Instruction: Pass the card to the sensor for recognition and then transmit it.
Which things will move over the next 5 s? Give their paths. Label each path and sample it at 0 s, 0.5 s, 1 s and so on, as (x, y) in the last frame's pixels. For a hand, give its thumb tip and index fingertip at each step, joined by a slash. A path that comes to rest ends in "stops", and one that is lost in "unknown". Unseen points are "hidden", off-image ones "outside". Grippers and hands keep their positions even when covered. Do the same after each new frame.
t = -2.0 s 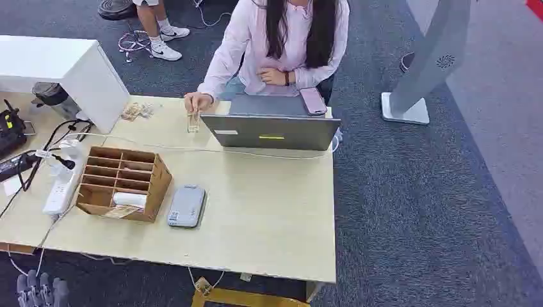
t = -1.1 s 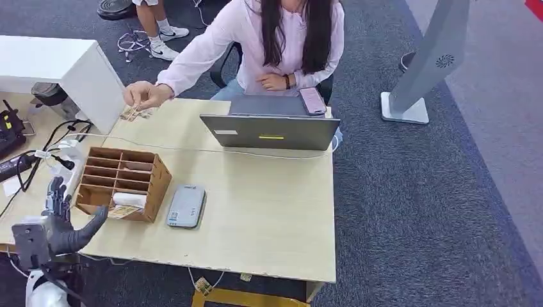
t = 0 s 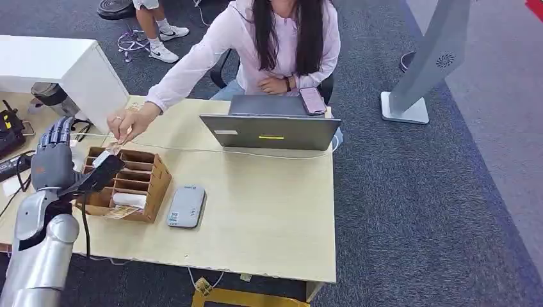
yellow patterned card: (111, 151) (95, 154) (103, 157) (136, 163) (168, 169) (178, 181) (181, 174) (176, 141) (172, 116) (167, 91) (196, 123)
grey robot hand: (90, 172)/(72, 118) (89, 163)/(74, 133) (100, 159)/(92, 146) (132, 165)/(127, 152) (165, 172)/(163, 157) (175, 183)/(176, 170) (178, 175)/(179, 161) (171, 144)/(170, 125) (163, 122)/(159, 89) (154, 101)/(148, 53) (173, 175)/(157, 126)
human hand on the left: (121, 142)/(118, 140) (116, 143)/(111, 146) (148, 133)/(145, 140) (218, 109)/(218, 121) (288, 85)/(291, 102) (304, 79)/(306, 96) (302, 77)/(303, 92) (274, 77)/(276, 89) (216, 80)/(221, 91) (158, 82)/(166, 92) (196, 112)/(192, 120)
human hand on the right: (260, 81)/(257, 86) (262, 85)/(258, 91) (261, 86)/(258, 91) outside outside outside outside (270, 73)/(266, 79) (267, 73)/(263, 78) (264, 73)/(260, 78) (262, 72)/(259, 76)

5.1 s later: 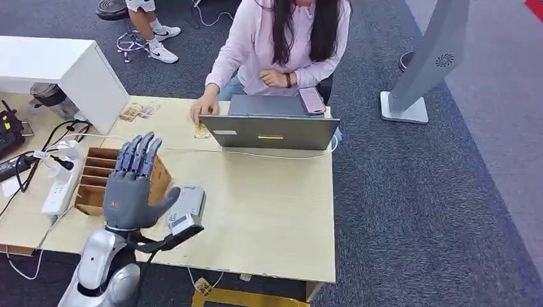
grey robot hand: (176, 190)/(159, 140) (149, 242)/(138, 192) (126, 255)/(115, 206) (113, 252)/(100, 203) (131, 227)/(121, 179) (136, 225)/(126, 178) (128, 227)/(119, 185) (123, 221)/(122, 200) (124, 212)/(121, 201) (121, 209)/(118, 199) (112, 212)/(110, 203)

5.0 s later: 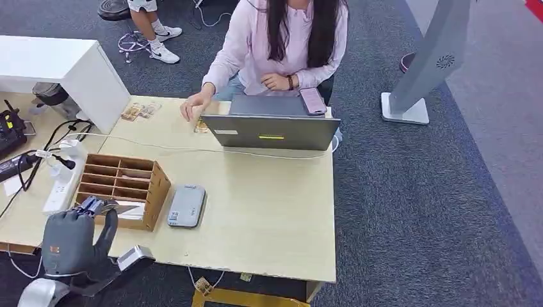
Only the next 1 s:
yellow patterned card: (119, 209) (113, 169) (107, 129)
grey robot hand: (112, 212)/(110, 203) (109, 173)/(105, 163) (106, 135)/(100, 122)
human hand on the left: (194, 114)/(189, 120) (163, 119)/(156, 124) (132, 124)/(124, 128)

